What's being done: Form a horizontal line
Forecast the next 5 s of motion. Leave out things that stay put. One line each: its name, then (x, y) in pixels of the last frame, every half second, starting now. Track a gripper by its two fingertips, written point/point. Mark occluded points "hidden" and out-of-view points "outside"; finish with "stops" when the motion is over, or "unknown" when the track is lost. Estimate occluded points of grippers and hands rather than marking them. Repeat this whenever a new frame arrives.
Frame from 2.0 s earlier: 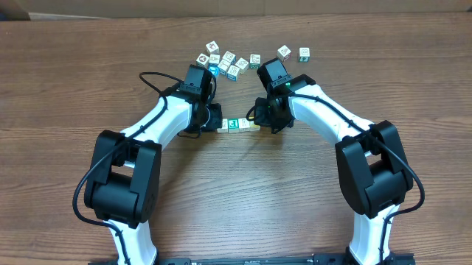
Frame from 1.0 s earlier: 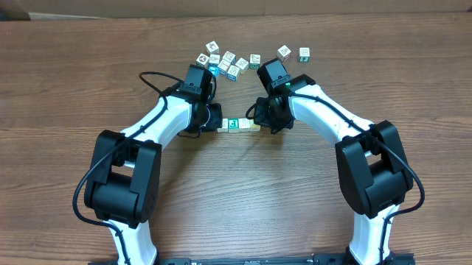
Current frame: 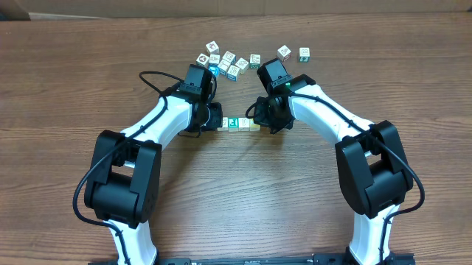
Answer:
robot's left gripper: (214, 123)/(215, 123) (215, 123)/(215, 123) (215, 123)/(215, 123) (214, 123)/(214, 123) (212, 123)/(212, 123) (193, 124)/(193, 124) (183, 125)/(186, 124) (181, 126)/(189, 122) (179, 127)/(187, 125) (166, 131)/(196, 121) (166, 131)/(196, 121)
robot's right gripper: (264, 123)/(264, 123) (264, 123)/(265, 123) (267, 122)/(267, 122) (268, 122)/(268, 122) (269, 121)/(269, 121) (288, 117)/(288, 117) (336, 112)/(339, 113) (333, 99)/(361, 117) (332, 94)/(358, 112) stops

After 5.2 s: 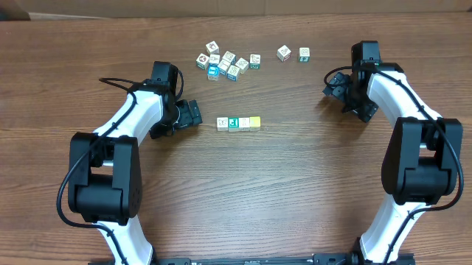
robot's left gripper: (166, 131)/(196, 121) (166, 131)/(196, 121) (149, 122)/(183, 111) (139, 166)/(171, 154) (136, 170)/(168, 157) (134, 182)/(165, 168) (130, 185)/(163, 173) (122, 165)/(160, 158) (113, 159)/(154, 153) stops

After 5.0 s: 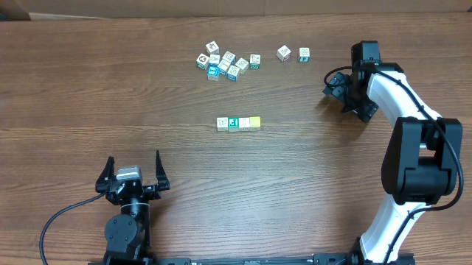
robot's right gripper: (331, 94)/(358, 112) (331, 94)/(358, 112) (331, 94)/(358, 112) (331, 94)/(358, 112) (344, 63)/(373, 85) (355, 44)/(388, 68) (400, 75)/(438, 105) (385, 145)/(420, 172) (376, 148)/(406, 170) (372, 136)/(404, 147) (356, 139)/(393, 144)

